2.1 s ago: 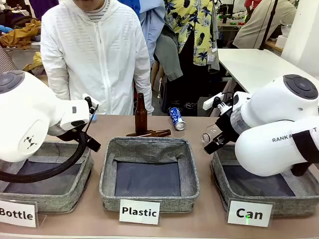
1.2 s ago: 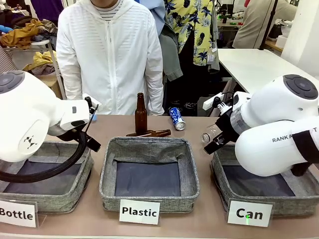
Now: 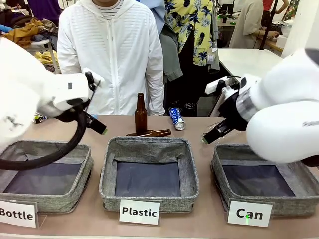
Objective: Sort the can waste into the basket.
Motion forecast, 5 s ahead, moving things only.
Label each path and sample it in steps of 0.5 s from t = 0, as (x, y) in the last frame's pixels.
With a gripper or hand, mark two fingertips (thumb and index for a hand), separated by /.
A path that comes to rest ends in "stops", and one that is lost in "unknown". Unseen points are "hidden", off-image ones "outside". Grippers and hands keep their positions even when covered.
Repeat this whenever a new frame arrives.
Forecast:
large clear plastic bottle: (225, 129) (225, 129) (225, 129) (225, 129) (221, 129) (198, 125) (175, 126) (156, 152) (146, 184) (145, 187) (145, 187)
hand on the right: outside (162, 117)/(167, 120) (198, 108)/(202, 110) (201, 119)/(226, 125) (210, 125)/(226, 130) (191, 121)/(203, 124) (172, 121)/(179, 125) (156, 132)/(155, 144) (159, 127)/(157, 137) (152, 81)/(151, 87) (147, 111)/(149, 115)
robot's left gripper: (105, 133)/(87, 121) (63, 107)/(49, 100) outside outside stops
robot's right gripper: (223, 130)/(205, 141) (262, 128)/(242, 127) outside outside outside (290, 110)/(270, 97) (296, 108)/(276, 96) outside outside (287, 105)/(264, 97) (221, 89)/(199, 92)

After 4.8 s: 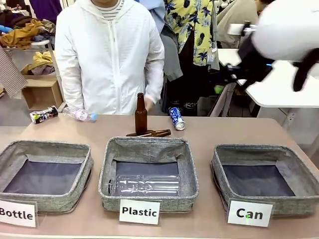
blue Pocari Sweat can: (177, 118) (177, 118) (177, 118) (177, 118) (177, 118) (177, 118) (177, 118) (193, 112) (217, 116) (245, 130) (273, 143)
hand on the right: (147, 111)/(149, 115) outside outside outside outside (150, 117)/(153, 120) (140, 98)/(143, 100) (140, 83)/(143, 87) (146, 90)/(147, 95) (152, 111)/(154, 117) (158, 131)/(160, 138)
robot's right gripper: (244, 91)/(220, 91) (207, 96)/(185, 99) (207, 95)/(185, 98) (193, 104)/(174, 105) (185, 114)/(168, 114) (184, 122)/(167, 123) (178, 125)/(174, 125) (189, 121)/(181, 121) (236, 112)/(229, 111) (275, 141)/(274, 145) (272, 144)/(277, 155)

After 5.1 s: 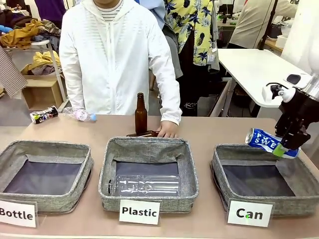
blue Pocari Sweat can: (273, 143) (260, 181) stops
brown glass bottle: (148, 136) (147, 126) (102, 78) (95, 83) (68, 117) (44, 179) (39, 182) (33, 185) (30, 187) (31, 187) (29, 188)
hand on the left: outside (94, 112)/(91, 117) (97, 63)/(98, 71) (91, 78)/(95, 87) (66, 112)/(63, 125) (47, 171)/(32, 189) (69, 139)/(60, 151) (91, 106)/(88, 114) (104, 86)/(105, 92) outside outside
hand on the right: (158, 131)/(160, 138) (160, 119)/(158, 129) (115, 73)/(111, 81) (106, 77)/(103, 86) (116, 74)/(118, 79) (149, 112)/(152, 116) outside outside outside outside outside
robot's left gripper: outside outside outside outside outside outside outside outside outside (1, 88)/outside (1, 91)/outside
robot's right gripper: (273, 140)/(279, 155) (272, 142)/(277, 156) (264, 134)/(269, 135) (264, 127)/(270, 116) (264, 127)/(270, 118) stops

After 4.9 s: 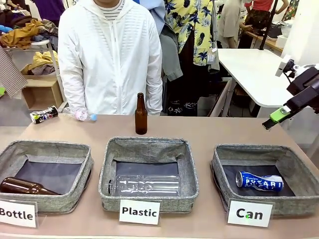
brown glass bottle: (141, 115) (141, 115) (141, 115) (142, 115) (120, 102) (69, 142) (49, 167) (49, 168) (43, 175) stops
hand on the left: outside (111, 100)/(112, 105) (135, 96)/(131, 105) (142, 111)/(148, 116) (128, 102)/(123, 101) (79, 138)/(72, 147) (59, 156)/(52, 171) (60, 134)/(50, 142) (95, 85)/(98, 92) outside outside
robot's left gripper: outside (12, 95)/(0, 89) outside outside outside outside outside outside outside outside outside/(3, 93)

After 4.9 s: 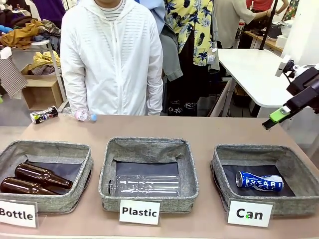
small plastic bottle with blue cap: (79, 115) (79, 115) (79, 115) (81, 114) (97, 104) (122, 89) (132, 87) (153, 89) (159, 132) (151, 159) (147, 168)
hand on the left: outside outside (99, 90)/(101, 95) (92, 101)/(91, 109) (99, 98)/(99, 106) (119, 83)/(121, 90) (116, 91)/(117, 98) outside outside outside outside
hand on the right: outside outside outside outside (134, 99)/(137, 110) (118, 78)/(121, 94) (125, 79)/(127, 88) (138, 83)/(150, 88) (152, 128)/(153, 138) (149, 139)/(150, 148) (147, 97)/(146, 105)
robot's left gripper: outside/(3, 93) outside (15, 105)/(20, 97) outside outside outside outside outside outside (25, 110)/(32, 103) (36, 115)/(39, 109)

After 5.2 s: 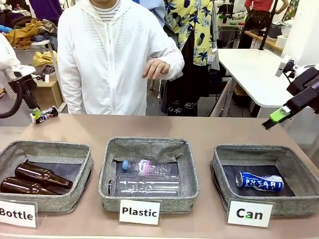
black Pepsi can: (44, 115) (44, 115) (39, 109) (35, 102) (32, 98) hidden hidden hidden (36, 114) (173, 112) (247, 122)
hand on the right: (148, 69)/(144, 77) (147, 114)/(151, 118) (149, 115)/(153, 119) (151, 116)/(155, 120) (153, 117)/(156, 121) outside outside outside outside outside outside
robot's left gripper: (38, 116)/(39, 110) (47, 115)/(44, 108) (47, 117)/(47, 116) (46, 117)/(46, 116) (22, 84)/(22, 83) outside outside outside (47, 118)/(53, 110) (202, 127)/(204, 118) (276, 148)/(275, 140)
robot's right gripper: (264, 128)/(271, 119) (264, 128)/(271, 119) (264, 128)/(271, 119) (264, 128)/(271, 119) (265, 127)/(271, 119) (265, 127)/(271, 119) (264, 127)/(271, 119) (265, 127)/(271, 119) outside outside outside

